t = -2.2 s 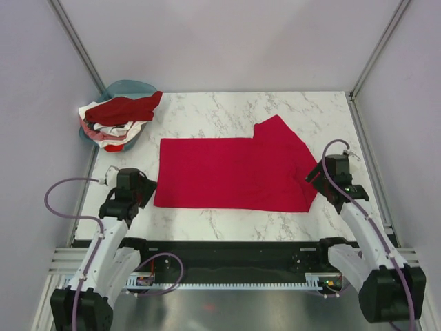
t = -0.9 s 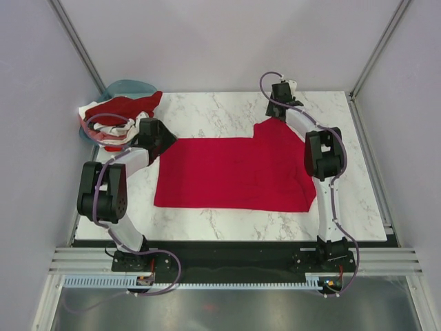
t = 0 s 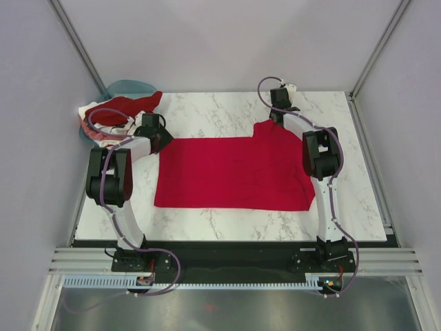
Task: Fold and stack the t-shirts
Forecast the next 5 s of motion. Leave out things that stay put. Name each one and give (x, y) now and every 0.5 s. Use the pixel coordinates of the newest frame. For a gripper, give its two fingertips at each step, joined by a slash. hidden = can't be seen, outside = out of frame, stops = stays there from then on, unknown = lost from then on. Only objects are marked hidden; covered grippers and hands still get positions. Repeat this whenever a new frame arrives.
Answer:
crimson t-shirt: (240, 170) (240, 170) (240, 170) (240, 170) (240, 170) (240, 170) (240, 170) (239, 171) (238, 174) (237, 178) (236, 183)
robot's left gripper: (162, 146)/(170, 139) (157, 142)/(166, 136) (159, 142)/(165, 137) (159, 143)/(165, 139) (162, 142)/(162, 142) (162, 136)/(162, 136) (160, 137)/(160, 137) (160, 142)/(160, 142) (159, 147)/(159, 147) (157, 150)/(157, 150) (156, 165)/(157, 165)
robot's right gripper: (279, 116)/(279, 116) (279, 116)/(279, 116) (279, 116)/(279, 116) (279, 116)/(279, 116) (280, 118)/(280, 118) (284, 117)/(284, 117) (293, 111)/(293, 111) (300, 124)/(300, 124) (307, 130)/(307, 130) (307, 139)/(307, 139) (312, 157)/(313, 157)

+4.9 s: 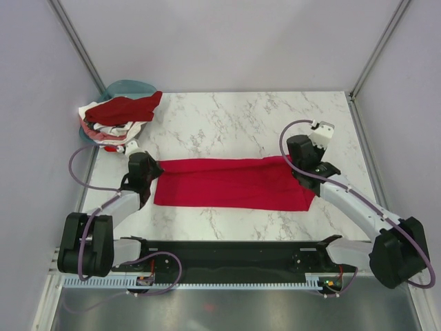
robot's left gripper: (158, 163)/(158, 163) (145, 178)/(155, 165) (160, 172)/(168, 164) (198, 164)/(205, 161) (217, 162)/(225, 161) (246, 153)/(252, 152) (265, 165)/(271, 166) (262, 171)/(267, 171) (268, 176)/(271, 176) (267, 179)/(268, 180) (262, 172)/(265, 173)
robot's right gripper: (311, 152)/(311, 152) (309, 166)/(325, 176) (278, 163)/(294, 166) (269, 166)/(282, 168) (271, 167)/(271, 167) (270, 172)/(280, 173) (288, 166)/(288, 166) (278, 163)/(278, 163) (271, 161)/(271, 161) (273, 162)/(273, 162) (281, 166)/(281, 166)

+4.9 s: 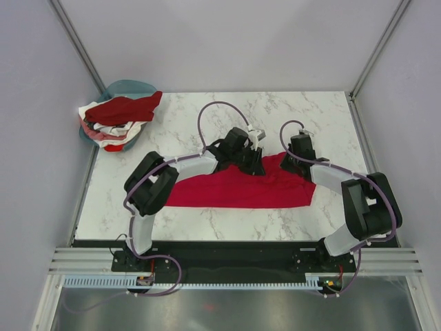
crimson t-shirt: (236, 182) (236, 181) (234, 178) (234, 178) (234, 178) (234, 178) (234, 178) (234, 178) (234, 177) (234, 176) (228, 166)
robot's left gripper: (262, 173)/(265, 174) (257, 169)/(260, 170) (250, 164)/(254, 164) (250, 164)/(255, 165) (250, 166)/(257, 168) (261, 171)/(267, 173) (263, 173)/(268, 176) (263, 177)/(263, 177) (256, 180)/(256, 180) (252, 173)/(256, 174) (219, 154)/(223, 154)
robot's right gripper: (281, 165)/(281, 165) (286, 174)/(286, 174) (300, 170)/(300, 170) (295, 180)/(295, 180) (291, 171)/(295, 173) (286, 176)/(286, 176) (289, 182)/(290, 182) (290, 171)/(290, 171) (292, 187)/(292, 188) (289, 190)/(298, 195) (288, 161)/(295, 165)

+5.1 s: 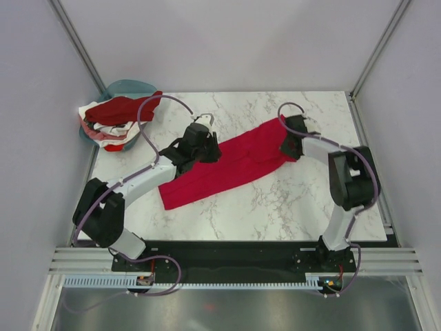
crimson t-shirt: (226, 163) (225, 154) (227, 152) (232, 149) (236, 146) (236, 146) (236, 146) (242, 149) (257, 156) stops
robot's left gripper: (217, 153)/(221, 154) (218, 151)/(222, 151) (216, 150)/(220, 150) (215, 150)/(220, 150) (222, 155)/(228, 155) (204, 146)/(210, 145) (192, 147)/(196, 146) (196, 147)/(200, 147) (213, 155)/(219, 155) (217, 155)/(223, 155) (218, 154)/(224, 154)
robot's right gripper: (284, 152)/(292, 156) (270, 128)/(285, 135) (273, 135)/(285, 142) (282, 134)/(282, 134) (279, 118)/(289, 126) (253, 164)/(264, 169) (225, 185)/(236, 188) (239, 199)/(239, 199) (270, 182)/(288, 187) (274, 135)/(289, 142) (272, 119)/(287, 123)

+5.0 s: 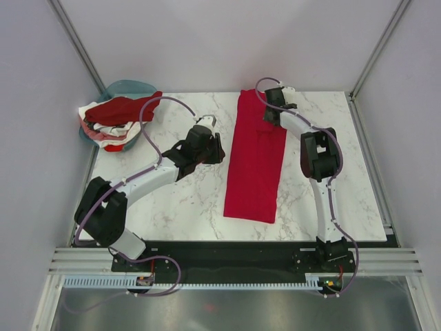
crimson t-shirt: (256, 156) (253, 152) (247, 155) (247, 155) (247, 155) (247, 155) (247, 155) (247, 155) (244, 156) stops
robot's left gripper: (218, 154)/(224, 154) (216, 152)/(222, 152) (219, 157)/(226, 157) (222, 164)/(233, 164) (229, 192)/(240, 193) (235, 202)/(244, 202) (228, 213)/(234, 212) (231, 212)/(234, 211) (223, 214)/(223, 214) (224, 212)/(224, 212) (218, 213)/(221, 213)
robot's right gripper: (272, 119)/(287, 123) (252, 115)/(266, 117) (255, 121)/(273, 124) (260, 137)/(280, 141) (273, 186)/(291, 188) (268, 196)/(280, 196) (264, 206)/(276, 206) (269, 205)/(283, 205) (267, 205)/(280, 206) (263, 214)/(274, 214) (263, 215)/(265, 215)

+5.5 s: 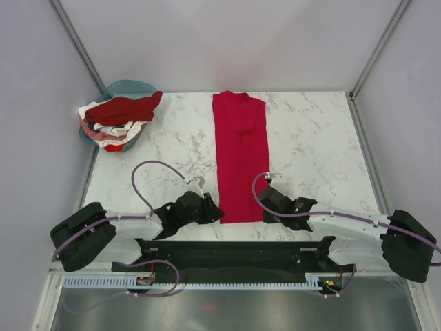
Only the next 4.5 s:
crimson t-shirt: (243, 157) (243, 157) (243, 157) (241, 159) (239, 147) (241, 140) (241, 136) stops
robot's left gripper: (218, 213)/(223, 213) (219, 213)/(224, 213) (224, 214)/(224, 214) (217, 218)/(217, 218) (215, 193)/(215, 193) (226, 161)/(226, 161) (220, 145)/(220, 145) (213, 134)/(228, 129) (209, 156)/(220, 152) (207, 178)/(219, 175)
robot's right gripper: (263, 215)/(265, 215) (263, 214)/(265, 214) (263, 214)/(265, 214) (261, 209)/(262, 209) (259, 183)/(260, 182) (265, 158)/(266, 158) (261, 139)/(261, 139) (254, 129)/(274, 133) (264, 142)/(277, 145) (265, 169)/(278, 171)

